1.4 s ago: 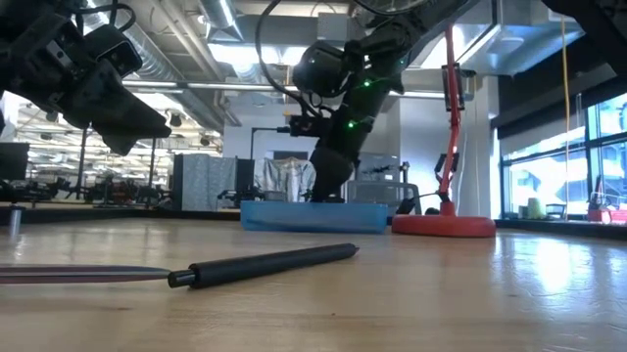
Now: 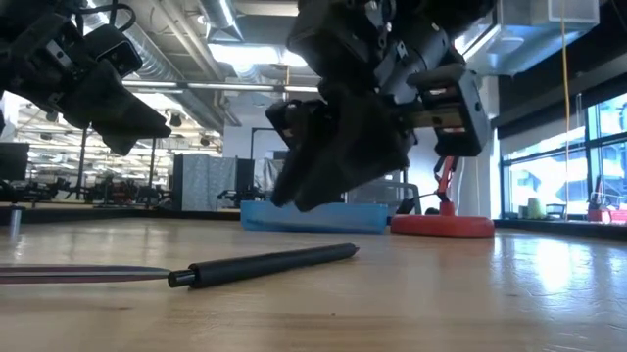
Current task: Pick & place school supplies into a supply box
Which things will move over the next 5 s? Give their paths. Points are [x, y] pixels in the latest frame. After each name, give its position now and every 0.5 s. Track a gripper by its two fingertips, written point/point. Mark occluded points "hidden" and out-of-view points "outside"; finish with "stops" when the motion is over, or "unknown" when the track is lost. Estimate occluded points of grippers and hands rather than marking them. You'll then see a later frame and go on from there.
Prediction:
black pen: [265, 265] [263, 265] [262, 266] [265, 260] [285, 231] [306, 199] [318, 182] [320, 191] [321, 198] [321, 198] hidden
robot's left gripper: [169, 133]/[164, 125] [169, 133]/[164, 125] [169, 134]/[164, 126] [169, 134]/[164, 126] [169, 134]/[164, 126] [169, 133]/[164, 125] [171, 128]/[166, 120] [171, 128]/[166, 120] [171, 128]/[166, 120] [167, 126]/[159, 115] [179, 49]/[157, 23]
robot's right gripper: [301, 202]/[279, 199] [273, 171]/[245, 169] [267, 265]/[240, 254] [266, 287]/[255, 282] [267, 254]/[260, 254] [275, 198]/[272, 197] [300, 189]/[301, 187] [299, 196]/[299, 195] [299, 203]/[300, 202] [299, 203]/[300, 202] [300, 201]/[302, 197]

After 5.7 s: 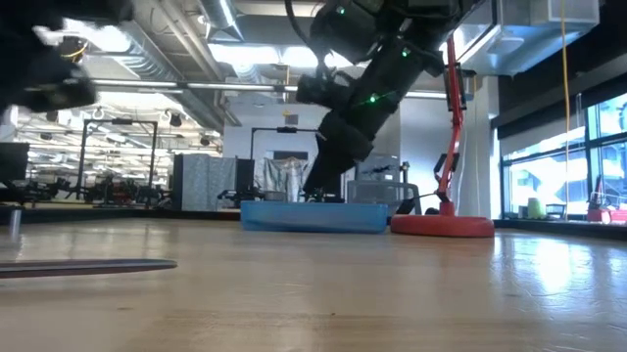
purple scissors: [43, 269] [43, 268] [39, 266] [35, 270] [34, 271] [34, 271] [34, 271] [34, 265] [94, 210] [261, 132] [282, 175]
robot's left gripper: outside outside outside outside outside outside outside outside outside [238, 142]/[236, 143] [283, 191]/[283, 192]
robot's right gripper: [304, 190]/[308, 186] [304, 190]/[308, 186] [303, 189]/[307, 185] [303, 189]/[307, 185] [303, 189]/[307, 185] [304, 190]/[308, 186] [304, 190]/[308, 186] [305, 184]/[309, 180] [364, 191]/[363, 190] [450, 149]/[443, 157] [462, 158]/[456, 165]

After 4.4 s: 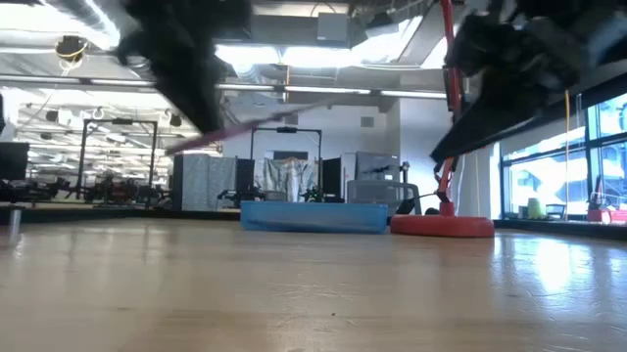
purple scissors: [257, 123] [278, 166] [299, 209] [297, 223] [297, 223] [278, 226] [260, 230] [240, 234] [216, 238] [191, 243] [179, 246]
blue plastic supply box: [313, 217] [311, 217] [309, 217] [309, 217] [309, 217] [292, 220] [275, 222] [258, 225] [239, 229] [221, 233] [211, 238]
robot's left gripper: [210, 138]/[208, 139] [286, 177]/[286, 178] [274, 217]/[274, 220] [280, 193]/[282, 196] [287, 184]/[287, 185] [280, 213]/[279, 214] [248, 223]/[248, 223] [152, 234]/[152, 234] [72, 236]/[72, 236] stops
robot's right gripper: [437, 149]/[430, 157] [461, 157]/[456, 164] [463, 159]/[458, 167] [464, 161]/[459, 168] [464, 161]/[459, 169] [464, 162]/[460, 169] [460, 159]/[458, 169] [432, 128]/[434, 143] [392, 136]/[397, 149] [434, 207]/[435, 211] [406, 258]/[406, 258]

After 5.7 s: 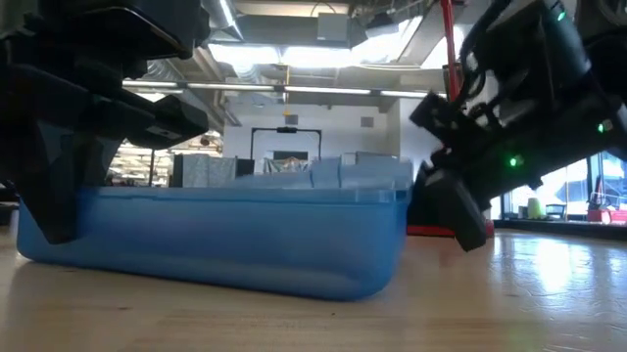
purple scissors: [180, 247] [190, 246] [214, 240] [225, 237] [225, 237] [225, 237] [225, 237] [225, 237] [225, 237] [230, 236] [243, 233]
blue plastic supply box: [216, 235] [234, 194] [254, 172] [260, 171] [260, 171] [260, 171] [254, 179] [250, 193] [249, 208] [255, 218] [270, 219]
robot's left gripper: [68, 238]/[68, 238] [79, 237]/[79, 237] [140, 233]/[140, 233] [151, 219]/[143, 219] [163, 169]/[145, 164] outside outside [22, 76]/outside [99, 95]/[83, 83] [82, 168]/[67, 163] [157, 215]/[147, 212]
robot's right gripper: [376, 223]/[376, 223] [356, 185]/[356, 185] [351, 152]/[351, 152] [352, 125]/[352, 125] [352, 125]/[352, 126] [352, 123]/[352, 123] [371, 87]/[371, 87] [354, 132]/[354, 132] [255, 167]/[255, 167] [243, 195]/[244, 195] [267, 208]/[267, 208]

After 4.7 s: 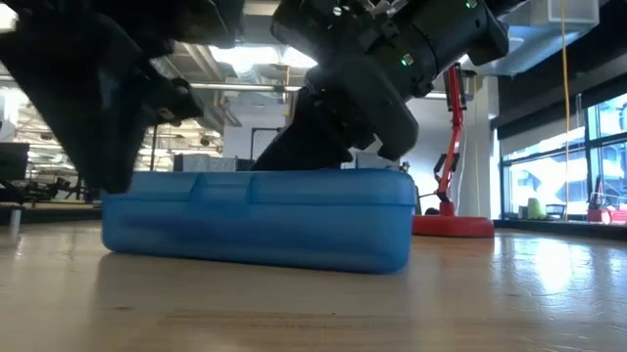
purple scissors: [233, 236] [250, 232] stops
blue plastic supply box: [259, 220] [277, 219] [278, 218] [278, 217] [278, 215] [281, 216] [281, 216] [279, 216] [278, 216] [283, 215] [283, 215]
robot's left gripper: [112, 186]/[98, 182] [142, 208]/[134, 205] [209, 157]/[206, 156] [198, 183]/[196, 183] [203, 185]/[201, 184] [203, 187]/[201, 186] [205, 183]/[203, 183] [201, 185]/[200, 184] [196, 184]/[195, 184] [195, 69]/[194, 66] outside
robot's right gripper: [259, 202]/[259, 202] [272, 193]/[272, 192] [277, 164]/[277, 164] [335, 189]/[335, 189] [338, 194]/[338, 194] [338, 195]/[338, 194] [337, 194]/[337, 194] [335, 193]/[335, 193] [335, 193]/[335, 193] [371, 103]/[371, 103] [428, 26]/[427, 26]

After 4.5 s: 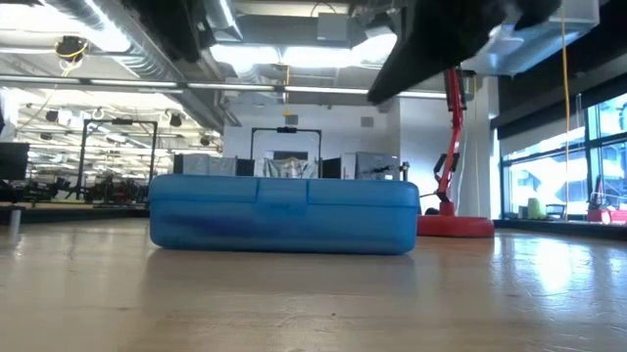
robot's left gripper: [195, 69]/[194, 66] outside [164, 17]/[161, 14] [167, 61]/[166, 58] [162, 64]/[161, 62] [171, 79]/[170, 76] [173, 87]/[172, 85] stops
robot's right gripper: [371, 103]/[371, 103] [428, 26]/[427, 26] [486, 17]/[485, 17] [508, 36]/[508, 37] [532, 36]/[531, 37] [530, 45]/[529, 45] [524, 56]/[523, 56] [522, 61]/[522, 62] stops

